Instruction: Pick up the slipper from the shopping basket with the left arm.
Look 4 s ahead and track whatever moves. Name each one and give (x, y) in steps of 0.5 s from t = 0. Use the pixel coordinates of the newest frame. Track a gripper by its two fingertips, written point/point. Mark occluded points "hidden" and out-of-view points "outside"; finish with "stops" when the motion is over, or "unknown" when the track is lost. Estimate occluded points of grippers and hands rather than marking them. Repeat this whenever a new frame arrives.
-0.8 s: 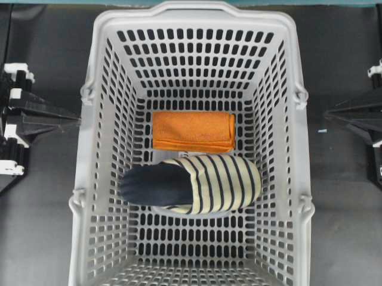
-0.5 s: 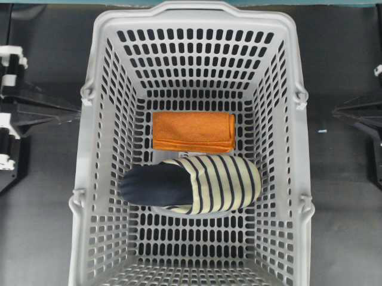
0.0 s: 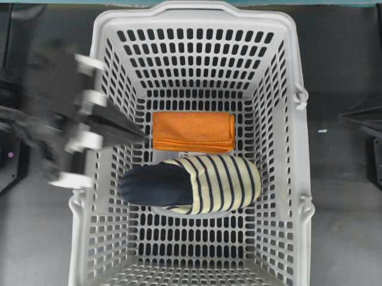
robot's left gripper: (149, 135)/(148, 140) (207, 170)/(207, 176) (219, 172)/(220, 223) (221, 178)/(221, 226) (221, 166)/(219, 213) (212, 164)/(211, 208) (209, 181)/(209, 187) (213, 178)/(212, 185) (227, 166)/(227, 175)
robot's right gripper: (354, 121)/(353, 112) (356, 122)/(355, 112) (359, 122)/(357, 113) (360, 125)/(358, 116) (360, 127)/(359, 117) stops

